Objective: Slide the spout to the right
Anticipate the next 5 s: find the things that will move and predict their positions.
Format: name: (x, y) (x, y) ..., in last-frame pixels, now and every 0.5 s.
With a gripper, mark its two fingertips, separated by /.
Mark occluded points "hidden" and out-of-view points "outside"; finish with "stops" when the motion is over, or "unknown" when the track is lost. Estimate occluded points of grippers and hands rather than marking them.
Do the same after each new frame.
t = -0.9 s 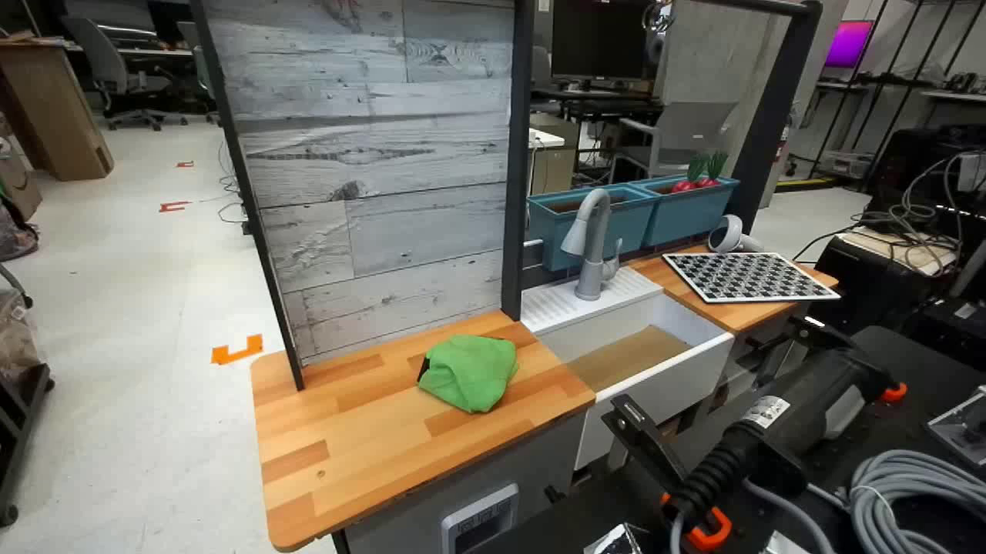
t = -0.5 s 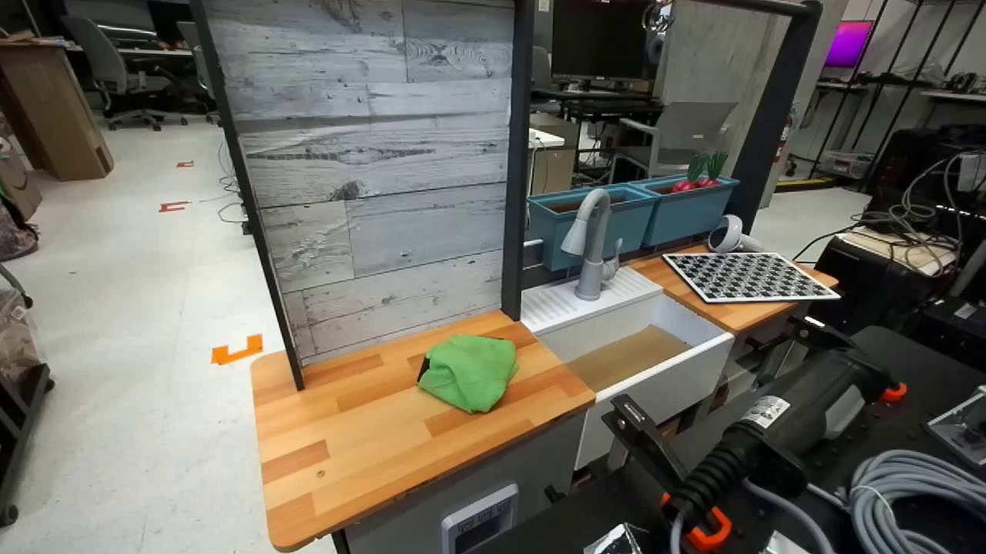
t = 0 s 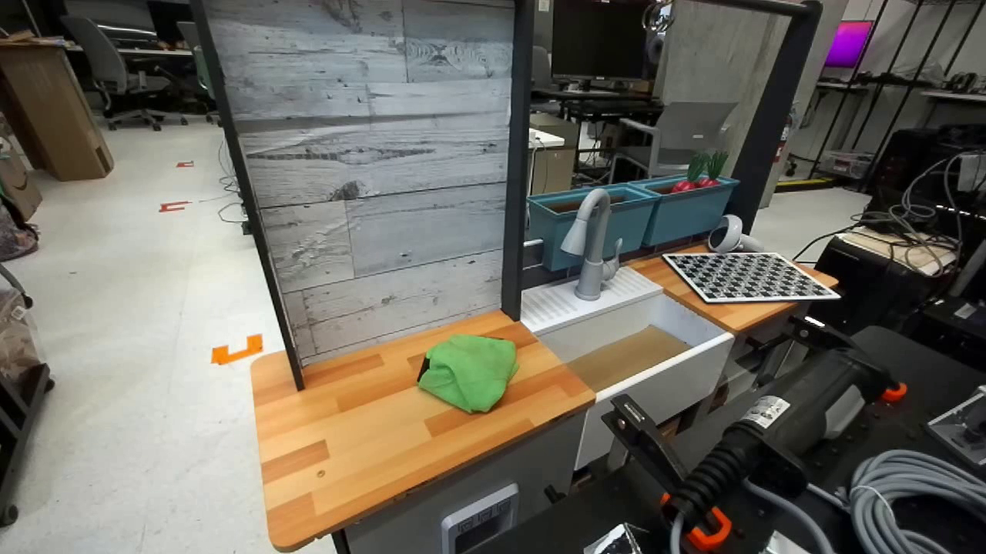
gripper: outside outside outside (753, 65)/(674, 60) (718, 101)/(645, 98) (699, 124)/(629, 118) (660, 156)/(596, 146) (631, 177)/(574, 161) (620, 200)/(566, 184) (606, 214)/(567, 202) (593, 216)/(578, 211)

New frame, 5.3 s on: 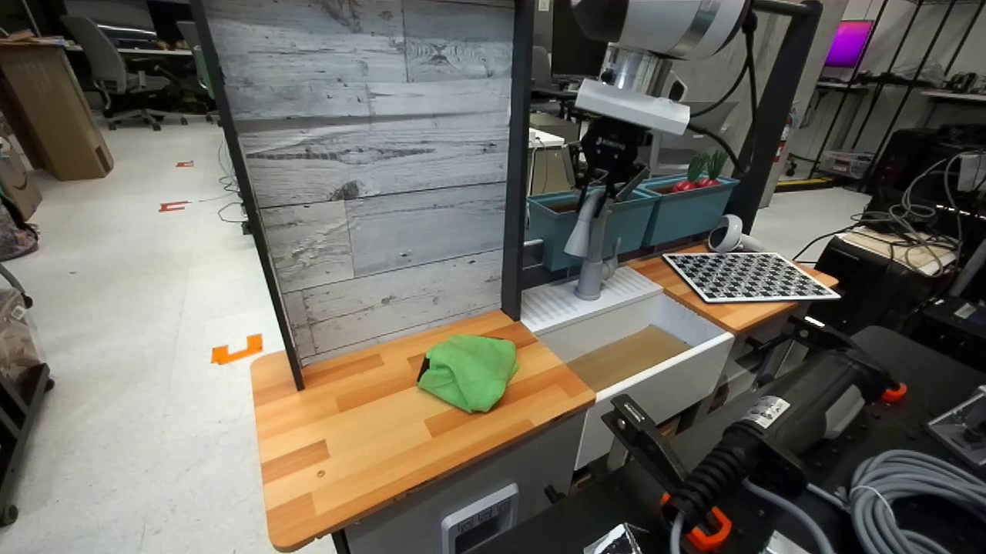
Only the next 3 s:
grey faucet spout: (589, 237) (605, 238) (613, 237) stops
gripper: (596, 218)/(581, 213) (631, 218)/(615, 218) (638, 215)/(623, 218) (644, 213)/(629, 218) (668, 201)/(631, 215) (660, 197)/(613, 201) (660, 172)/(607, 162)

